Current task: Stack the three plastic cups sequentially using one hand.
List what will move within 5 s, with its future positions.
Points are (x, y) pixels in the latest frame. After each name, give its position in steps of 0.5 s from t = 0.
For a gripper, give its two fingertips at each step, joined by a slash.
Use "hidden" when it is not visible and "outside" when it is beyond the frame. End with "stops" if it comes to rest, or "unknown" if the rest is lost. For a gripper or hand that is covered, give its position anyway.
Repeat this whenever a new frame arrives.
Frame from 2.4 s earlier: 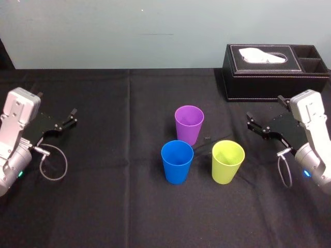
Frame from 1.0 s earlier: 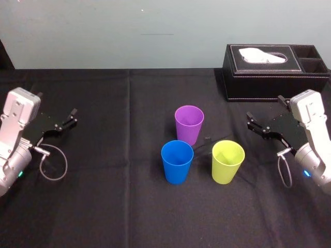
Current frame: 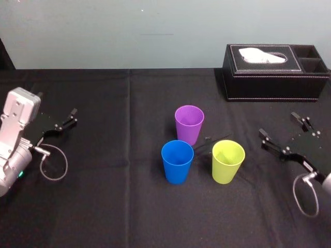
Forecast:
lime green plastic cup: (227, 161) (227, 161) (227, 161) (227, 161) (227, 161) (227, 161) (227, 161) (228, 160) (228, 160) (229, 156) (234, 141)
robot's right gripper: (260, 131)/(290, 117) (259, 152)/(287, 134) (250, 175)/(276, 154) (237, 180)/(261, 159) (228, 179)/(251, 158) (220, 175)/(243, 154) (213, 167)/(236, 146) (212, 165)/(234, 146) (215, 162)/(232, 147) (215, 162)/(232, 147) (221, 146)/(239, 131)

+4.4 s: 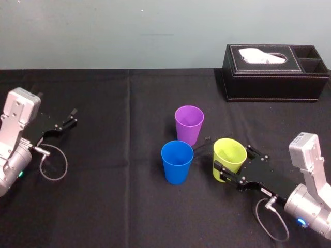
lime green plastic cup: (229, 159) (233, 144) (230, 126) (216, 106) (205, 99) (200, 101) (195, 103) (192, 105) (192, 106) (189, 121) (189, 121)
robot's right gripper: (215, 162)/(232, 147) (220, 151)/(238, 135) (217, 127)/(236, 111) (201, 108)/(219, 93) (186, 101)/(205, 86) (178, 103)/(196, 88) (178, 104)/(195, 89) (179, 110)/(196, 96) (178, 110)/(197, 95) (177, 112)/(199, 93) (177, 112)/(200, 93)

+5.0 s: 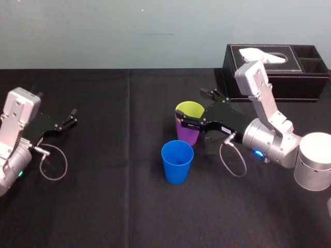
robot's right gripper: (177, 112)/(200, 93) (185, 108)/(209, 89) (196, 122)/(219, 100) (195, 141)/(217, 119) (191, 164)/(212, 139) (184, 174)/(203, 150) (179, 177)/(197, 153) (170, 172)/(188, 148) (163, 169)/(180, 146) (164, 168)/(178, 148) (165, 166)/(178, 149)

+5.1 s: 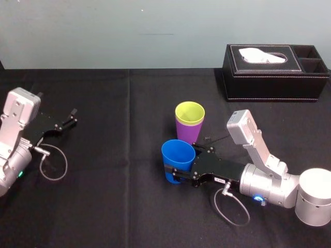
blue plastic cup: (178, 160) (178, 159) (182, 147) (190, 124) (195, 104) (195, 97) (194, 91) (192, 95) (190, 101) (190, 101) (189, 114)
robot's right gripper: (165, 166)/(178, 149) (165, 165)/(178, 148) (169, 152)/(182, 135) (176, 129)/(191, 112) (181, 108)/(197, 93) (183, 96)/(199, 83) (180, 93)/(197, 81) (179, 97)/(195, 85) (177, 104)/(193, 91) (177, 103)/(193, 90) (174, 106)/(196, 88)

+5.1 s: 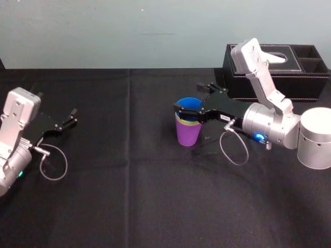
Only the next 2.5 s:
robot's right gripper: (174, 106)/(196, 88) (180, 102)/(203, 85) (214, 93)/(240, 79) (244, 101)/(271, 89) (252, 109)/(279, 98) (251, 108)/(278, 97)

